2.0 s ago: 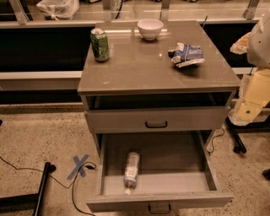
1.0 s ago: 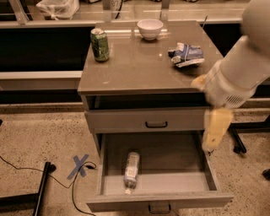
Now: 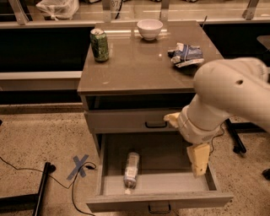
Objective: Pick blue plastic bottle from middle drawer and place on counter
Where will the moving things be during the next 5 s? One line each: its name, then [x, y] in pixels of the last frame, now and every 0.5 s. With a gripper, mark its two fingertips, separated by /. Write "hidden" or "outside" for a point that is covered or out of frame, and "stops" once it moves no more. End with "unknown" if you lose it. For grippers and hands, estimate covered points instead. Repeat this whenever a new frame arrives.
robot gripper with yellow fingers: [164, 118]/[198, 176] [161, 119]/[198, 175] [158, 121]/[198, 173] [155, 123]/[197, 170] [150, 127]/[194, 167] [146, 144]/[187, 177] [144, 148]/[185, 179] [138, 150]/[179, 176] [131, 150]/[170, 170] [126, 152]/[163, 168] [124, 156]/[161, 171]

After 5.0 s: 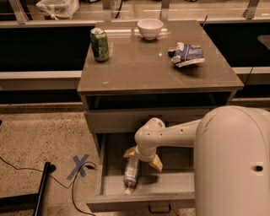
clear plastic bottle with blue label: [132, 172] [132, 172] [132, 172] [132, 172] [132, 172] [131, 171] [128, 170] [123, 167] [129, 162] [151, 152] [180, 130]
robot gripper with yellow fingers: [124, 156]/[161, 171] [121, 161]/[159, 175] [117, 164]/[155, 177] [119, 166]/[149, 176] [121, 167]/[144, 174] [122, 167]/[140, 172] [121, 163]/[137, 170] [116, 160]/[131, 169] [121, 155]/[136, 165] [144, 144]/[158, 155] [173, 120]/[187, 134]

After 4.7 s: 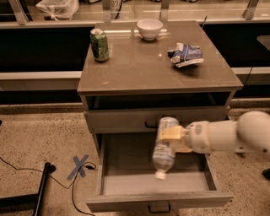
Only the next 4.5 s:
clear plastic bottle with blue label: [165, 146] [187, 121] [184, 97] [170, 72] [151, 61] [134, 58] [128, 62] [128, 64] [124, 63] [123, 64]
robot gripper with yellow fingers: [159, 137]/[173, 150] [180, 112]/[195, 126] [176, 87]/[193, 102] [160, 62]/[180, 78] [140, 50]/[161, 65] [124, 48]/[144, 62] [119, 53]/[138, 65] [119, 57]/[138, 69] [115, 54]/[132, 68] [109, 43]/[147, 70]

